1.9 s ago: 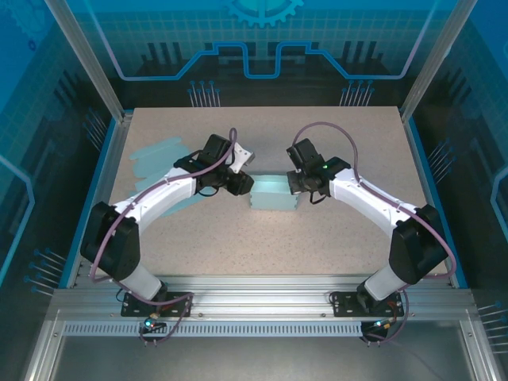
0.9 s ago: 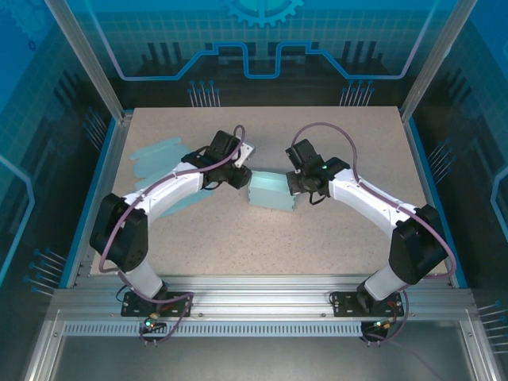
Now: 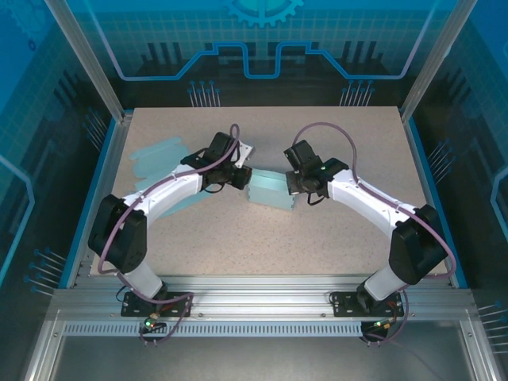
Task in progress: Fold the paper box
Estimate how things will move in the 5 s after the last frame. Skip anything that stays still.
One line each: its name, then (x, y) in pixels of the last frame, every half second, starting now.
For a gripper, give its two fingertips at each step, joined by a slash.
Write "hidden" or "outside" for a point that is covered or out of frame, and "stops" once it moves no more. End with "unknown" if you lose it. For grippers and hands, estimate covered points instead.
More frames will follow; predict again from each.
light blue folded paper box: (271, 189) (272, 189) (271, 188) (273, 187) (271, 185) (269, 183) (268, 181) (264, 181) stops
robot's left gripper: (248, 177)/(248, 177) (248, 181)/(249, 181) (248, 182)/(249, 182) (249, 183)/(250, 183) (248, 183)/(249, 183) (248, 186)/(249, 187) (249, 187)/(250, 187) (226, 159)/(239, 164) (236, 156)/(247, 163) (239, 161)/(248, 167) (241, 162)/(248, 166)
robot's right gripper: (298, 181)/(299, 181) (298, 180)/(298, 180) (295, 178)/(296, 178) (297, 181)/(303, 180) (298, 183)/(303, 183) (290, 181)/(291, 181) (287, 179)/(288, 179) (289, 181)/(289, 181) (288, 180)/(289, 180) (288, 178)/(288, 178) (282, 177)/(282, 177)

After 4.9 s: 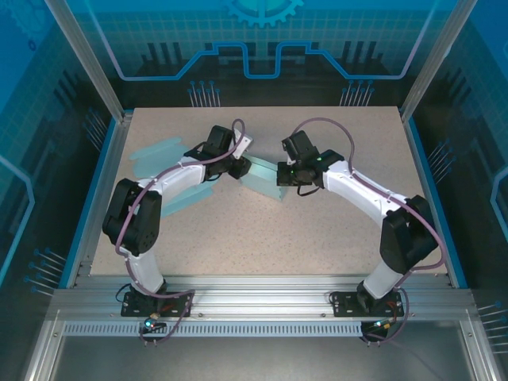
robot's left gripper: (241, 162)/(247, 166) (241, 161)/(247, 165) (238, 162)/(248, 168) (233, 159)/(241, 163) (233, 153)/(241, 159) (234, 156)/(241, 162) (239, 162)/(240, 162) (242, 164)/(242, 164) stops
robot's right gripper: (283, 177)/(283, 177) (282, 179)/(283, 179) (285, 183)/(286, 183) (285, 184)/(286, 184) (281, 183)/(294, 182) (281, 173)/(292, 172) stops

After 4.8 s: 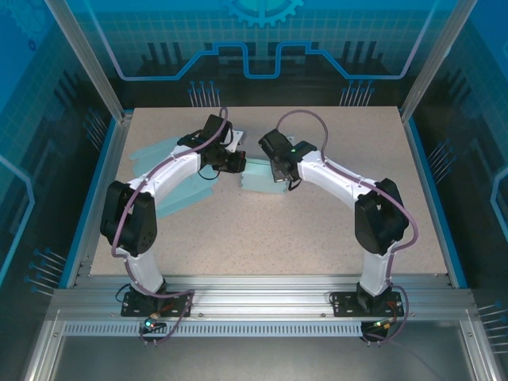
robot's left gripper: (243, 167)/(244, 167) (242, 168)/(242, 168) (240, 172)/(241, 172) (233, 171)/(243, 173) (231, 159)/(249, 159) (235, 166)/(247, 166) stops
robot's right gripper: (289, 171)/(290, 171) (288, 170)/(289, 170) (286, 174)/(287, 174) (284, 175)/(285, 175) (284, 175)/(285, 175) (284, 176)/(284, 175) (273, 181)/(293, 179) (272, 169)/(297, 171) (274, 174)/(289, 175) (276, 172)/(284, 173) (277, 171)/(287, 174)

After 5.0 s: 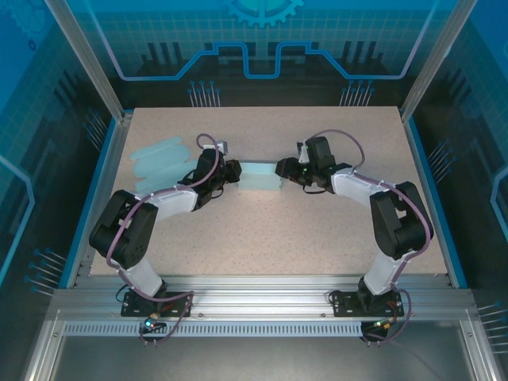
light blue folded paper box: (260, 176) (260, 176) (260, 176) (259, 177) (259, 177) (259, 177) (259, 176) (261, 171) (287, 171) (304, 166) (308, 167)
robot's left gripper: (234, 167)/(236, 166) (234, 166)/(236, 166) (234, 166)/(235, 166) (225, 178)/(227, 177) (225, 156)/(240, 162) (242, 153)/(252, 174) (248, 157)/(252, 180) (255, 161)/(256, 172) (280, 161)/(281, 171) (302, 161)/(302, 175) (301, 162)/(307, 189)
robot's right gripper: (277, 171)/(287, 175) (279, 171)/(285, 174) (282, 172)/(283, 173) (283, 171)/(284, 171) (280, 170)/(285, 172) (278, 173)/(294, 180) (281, 169)/(300, 177) (303, 167)/(328, 177) (335, 173)/(362, 182) (352, 182)/(380, 193) (354, 185)/(382, 197)

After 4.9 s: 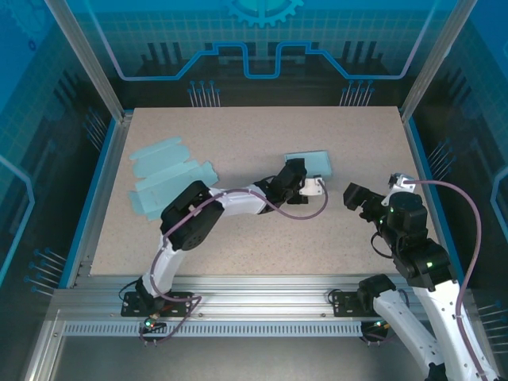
light blue flat box blank: (170, 178) (170, 178) (170, 178) (170, 178) (173, 179) (194, 183) (223, 191) (225, 197) (225, 197) (228, 194) (232, 177)
robot's left gripper: (302, 165)/(305, 191) (244, 138)/(271, 155) (147, 180)/(172, 167) (150, 182)/(167, 167) (191, 170)/(210, 162) (215, 175)/(232, 167) (251, 199)/(269, 196) (196, 201)/(215, 190) (175, 211)/(195, 198) (179, 214)/(192, 207) (196, 187)/(196, 187)
robot's right gripper: (353, 186)/(381, 196) (355, 186)/(383, 198) (349, 188)/(377, 199) (347, 185)/(375, 196) (345, 182)/(374, 193) (350, 184)/(379, 195) (334, 180)/(362, 190) (324, 180)/(352, 188) (323, 180)/(351, 188) (323, 180)/(350, 188) (315, 179)/(342, 183)

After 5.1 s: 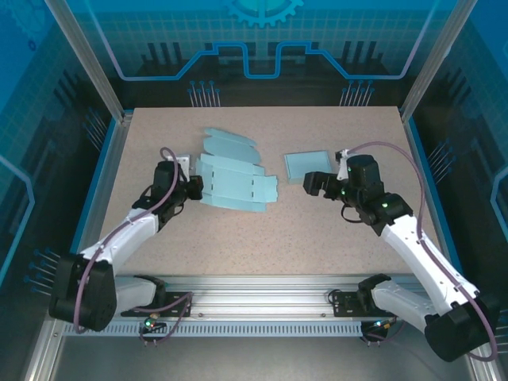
light blue flat box blank: (233, 172) (243, 136) (275, 168) (282, 183) (285, 196) (289, 201) (285, 198) (283, 195) (270, 185) (239, 168) (225, 166)
robot's left gripper: (199, 180)/(200, 180) (210, 141)/(211, 142) (236, 159)/(237, 160) (246, 168)/(246, 169) (248, 166)/(248, 172) (221, 158)/(230, 180) (233, 167)/(237, 184) (236, 174)/(237, 180) (230, 172)/(230, 173) (216, 157)/(216, 157) (208, 161)/(208, 161)
robot's right gripper: (308, 178)/(335, 180) (274, 166)/(296, 155) (256, 176)/(267, 156) (253, 176)/(261, 157) (257, 170)/(258, 170) (280, 169)/(280, 168) (282, 164)/(282, 163) (281, 163)/(281, 162) (281, 163)/(294, 152) (283, 165)/(311, 155) (300, 159)/(331, 154)

